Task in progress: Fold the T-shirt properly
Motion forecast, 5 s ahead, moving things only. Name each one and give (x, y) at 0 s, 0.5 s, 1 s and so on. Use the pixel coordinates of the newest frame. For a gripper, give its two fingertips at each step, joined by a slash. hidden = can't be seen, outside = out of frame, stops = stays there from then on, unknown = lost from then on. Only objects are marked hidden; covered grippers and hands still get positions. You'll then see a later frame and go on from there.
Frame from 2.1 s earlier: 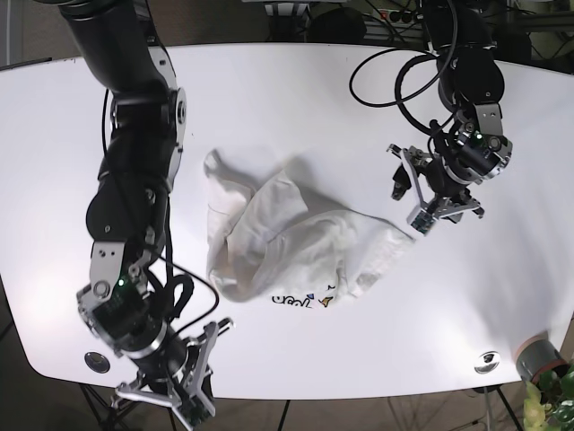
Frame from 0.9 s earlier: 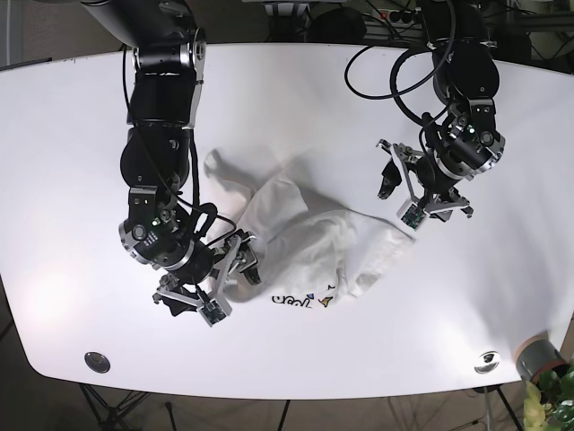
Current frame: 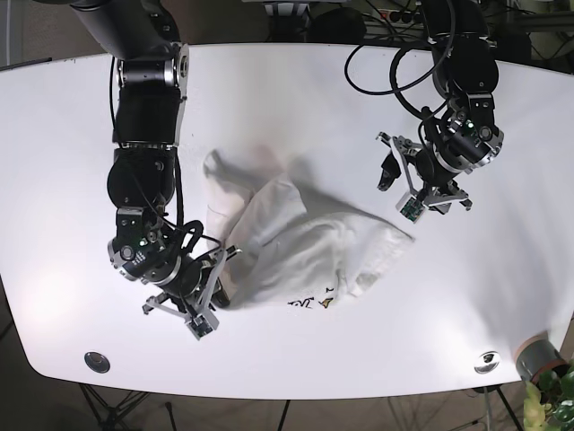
white printed T-shirt: (297, 242) (255, 298) (266, 334) (284, 340) (284, 342) (279, 342) (275, 343) (269, 346) (265, 337) (310, 365) (324, 376)
robot's left gripper: (407, 208)/(384, 191) (401, 210)/(378, 193) (395, 219)/(372, 202) (390, 248)/(364, 232) (331, 252)/(296, 231) (287, 266)/(242, 241) (300, 270)/(256, 248) (281, 257)/(280, 256) (345, 286)/(344, 285) (445, 364)/(444, 364) (534, 422)/(532, 422)
robot's right gripper: (221, 302)/(217, 303) (247, 425)/(243, 428) outside outside outside outside outside outside outside outside outside

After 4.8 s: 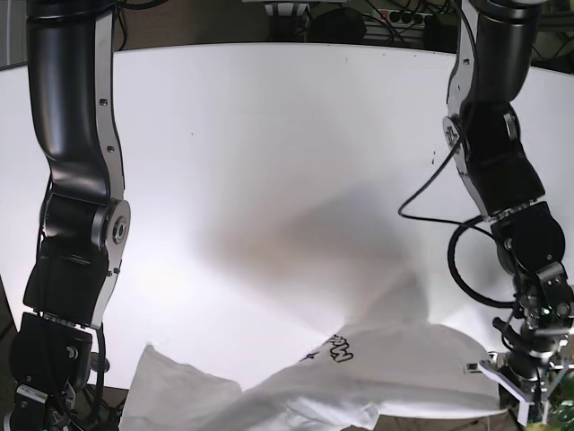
white printed T-shirt: (336, 382) (305, 368) (320, 316) (336, 263) (344, 231) (342, 230) stops
robot's left gripper: (507, 408)/(505, 409) (524, 386)/(522, 386) (506, 312)/(504, 312) (505, 222)/(504, 222) (503, 188)/(501, 187) (497, 187)/(495, 186) (495, 187)/(494, 187) (494, 188)/(493, 187) (494, 188)/(493, 188) (494, 189)/(493, 188) (502, 206)/(500, 206)
robot's right gripper: outside (107, 408)/(103, 408) (124, 297)/(121, 297) (127, 248)/(123, 248) (140, 219)/(112, 223) (200, 201)/(158, 219) (239, 171)/(199, 191) (230, 163)/(191, 169) (234, 170)/(205, 172) (224, 166)/(222, 166) (217, 172)/(215, 172)

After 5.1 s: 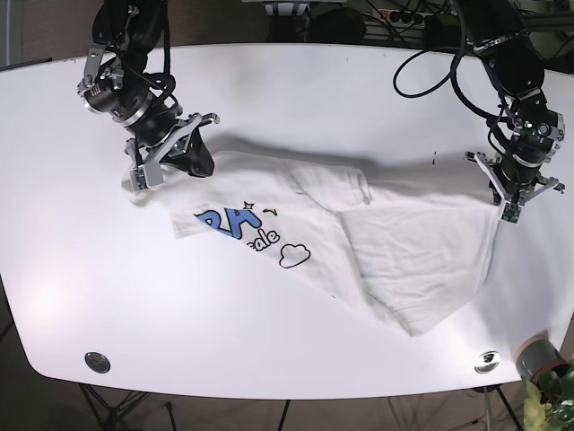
white printed T-shirt: (340, 228) (340, 228) (339, 228) (336, 225) (325, 212) (320, 224) (323, 270) (327, 317) (322, 289) (316, 241) (312, 208)
robot's left gripper: (502, 206)/(500, 205) (501, 205)/(500, 205) (501, 205)/(500, 204) (502, 206)/(500, 205) (525, 229)/(523, 228) (551, 282)/(550, 282) outside outside (527, 269)/(525, 268) (492, 186)/(490, 186) (499, 156)/(497, 155)
robot's right gripper: (211, 173)/(209, 174) (228, 155)/(200, 154) (233, 168)/(211, 165) (216, 159)/(215, 159) (187, 194)/(186, 194) (146, 266)/(144, 266) (101, 342)/(99, 341) (79, 389)/(77, 388) (89, 279)/(87, 278) (115, 195)/(114, 195) (126, 166)/(124, 166)

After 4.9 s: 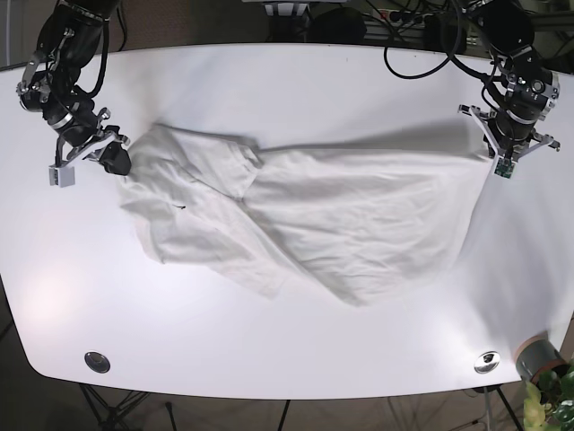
white printed T-shirt: (312, 209) (313, 203) (314, 197) (314, 196) (314, 196) (314, 196) (311, 201) (289, 237) (299, 324) (302, 344) (303, 287)
robot's left gripper: (497, 160)/(495, 160) (503, 154)/(501, 153) (503, 159)/(502, 158) (504, 160)/(502, 160) (504, 160)/(503, 160) (505, 168)/(504, 168) (506, 169)/(505, 168) (518, 222)/(517, 222) (557, 309)/(555, 308) outside (540, 268)/(539, 267)
robot's right gripper: (125, 172)/(124, 172) (125, 155)/(124, 154) (141, 151)/(109, 144) (144, 221)/(109, 214) (167, 229)/(132, 228) (190, 229)/(160, 229) (175, 226)/(173, 226) (148, 285)/(145, 286) (108, 393)/(105, 394) (100, 426)/(97, 427) (120, 306)/(117, 307)

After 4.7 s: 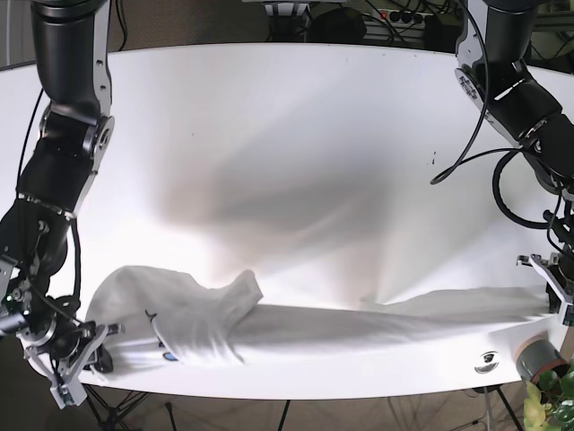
white printed T-shirt: (291, 323) (313, 256) (329, 200) (324, 191) (324, 191) (324, 191) (324, 191) (324, 191) (328, 192) (335, 209) (326, 258)
robot's left gripper: (561, 314)/(560, 314) (531, 228)/(530, 227) (520, 168)/(519, 168) (519, 163)/(487, 152) (500, 201)/(469, 190) (480, 260)/(451, 254) (433, 276)/(407, 272) (410, 268)/(385, 265) (384, 259)/(382, 258) (429, 269)/(428, 269) (466, 325)/(465, 324)
robot's right gripper: (105, 371)/(102, 372) (131, 257)/(128, 257) (150, 187)/(148, 188) (153, 176)/(151, 177) (153, 181)/(151, 182) (158, 181)/(155, 182) (157, 185)/(155, 186) (157, 190)/(155, 191) (157, 193)/(154, 193) (153, 213)/(150, 213) (142, 290)/(140, 290)

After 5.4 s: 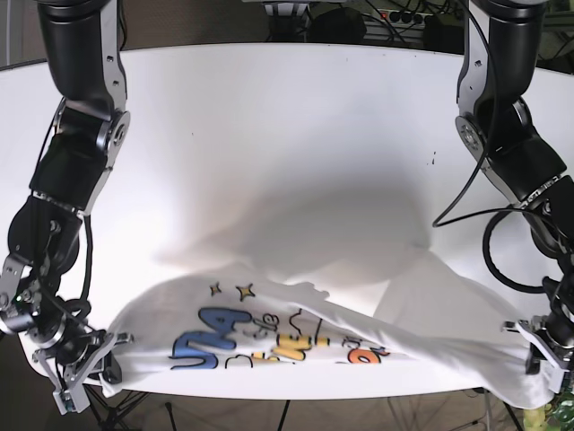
white printed T-shirt: (329, 327) (339, 361) (339, 296) (309, 224) (307, 200) (310, 200) (321, 236) (339, 314) (329, 328) (316, 289) (307, 206)
robot's left gripper: (530, 377)/(528, 377) (564, 393)/(563, 393) (548, 331)/(547, 331) (531, 249)/(530, 249) (520, 173)/(519, 173) (512, 223)/(511, 223) (512, 310)/(511, 310) (539, 386)/(538, 386) (570, 429)/(569, 429) (535, 316)/(534, 316) (513, 208)/(512, 208)
robot's right gripper: (115, 378)/(112, 379) (96, 428)/(93, 429) (99, 337)/(96, 337) (101, 235)/(98, 235) (111, 176)/(109, 176) (108, 192)/(106, 192) (118, 268)/(115, 268) (104, 359)/(102, 359) (91, 411)/(88, 411) (97, 302)/(95, 302) (112, 200)/(109, 200)

